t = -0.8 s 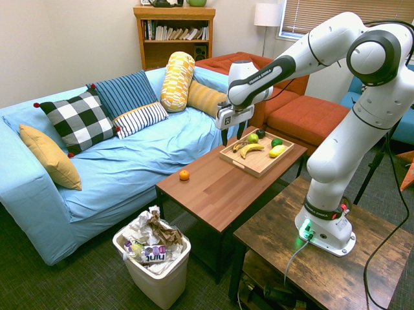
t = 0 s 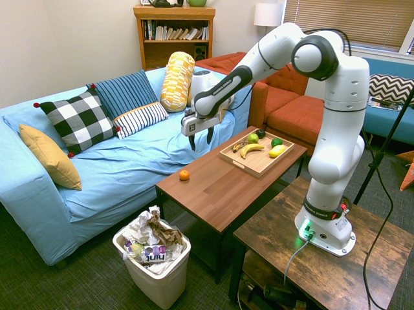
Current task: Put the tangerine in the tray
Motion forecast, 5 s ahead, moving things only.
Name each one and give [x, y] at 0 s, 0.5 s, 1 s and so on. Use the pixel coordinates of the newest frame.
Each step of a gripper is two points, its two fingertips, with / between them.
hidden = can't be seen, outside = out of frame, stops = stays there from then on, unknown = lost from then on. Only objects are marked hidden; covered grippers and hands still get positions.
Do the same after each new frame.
orange tangerine: [184, 175] [184, 175] [184, 175] [184, 175] [184, 175] [184, 175] [185, 171] [207, 155] [239, 144] [246, 150] [254, 157]
robot gripper: [194, 150]/[208, 143] [184, 161]/[198, 153] [178, 170]/[192, 162] [175, 176]/[189, 168] [176, 178]/[189, 170] [178, 179]/[189, 171] [180, 174]/[188, 169] [203, 157]/[210, 152] [235, 145]/[241, 141] [242, 152]/[249, 148] [250, 159]/[257, 155]

